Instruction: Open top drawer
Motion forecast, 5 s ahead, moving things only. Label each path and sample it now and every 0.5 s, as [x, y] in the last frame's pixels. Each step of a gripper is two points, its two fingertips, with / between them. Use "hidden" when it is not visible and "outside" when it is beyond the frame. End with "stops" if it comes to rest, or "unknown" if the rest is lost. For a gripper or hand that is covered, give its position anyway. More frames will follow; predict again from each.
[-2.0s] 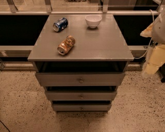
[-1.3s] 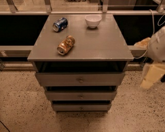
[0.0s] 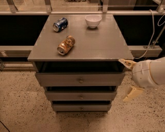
gray wooden drawer: [80, 75] [80, 75] [80, 75] [80, 75] [80, 75] [80, 75] [80, 75] [80, 75] [80, 75] [80, 76] [80, 78]
robot gripper: [119, 60]/[123, 101] [116, 61]/[121, 100] [113, 62]/[118, 100] [111, 62]/[112, 98] [109, 65]/[110, 98] [108, 66]/[110, 96] [106, 63]/[109, 92] [104, 63]/[106, 90] [101, 68]/[102, 89] [101, 71]/[101, 89] [100, 78]/[101, 95]

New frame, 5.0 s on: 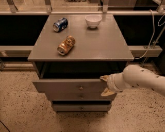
gray wooden drawer: [80, 78] [80, 79] [80, 79] [80, 79] [80, 79] [80, 80] [80, 84] [80, 86] stops
robot gripper: [100, 78]/[101, 95] [101, 79]/[104, 101] [101, 74]/[105, 105] [100, 71]/[105, 101] [99, 77]/[103, 99] [99, 80]/[101, 98] [100, 88]/[102, 98] [102, 91]/[104, 100] [101, 85]/[107, 105] [100, 76]/[110, 108] [100, 71]/[110, 102]

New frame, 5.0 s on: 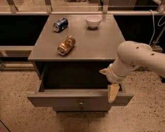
gray wooden drawer: [80, 86] [80, 86] [80, 86] [80, 86] [80, 86] [80, 88] [80, 90] stops
robot gripper: [100, 71]/[110, 102] [100, 76]/[106, 95] [100, 80]/[102, 88] [101, 86]/[102, 87] [102, 89]/[103, 91] [101, 93]/[103, 95] [101, 98]/[103, 100] [101, 99]/[103, 101] [102, 97]/[104, 101] [105, 91]/[106, 94] [108, 84]/[110, 87]

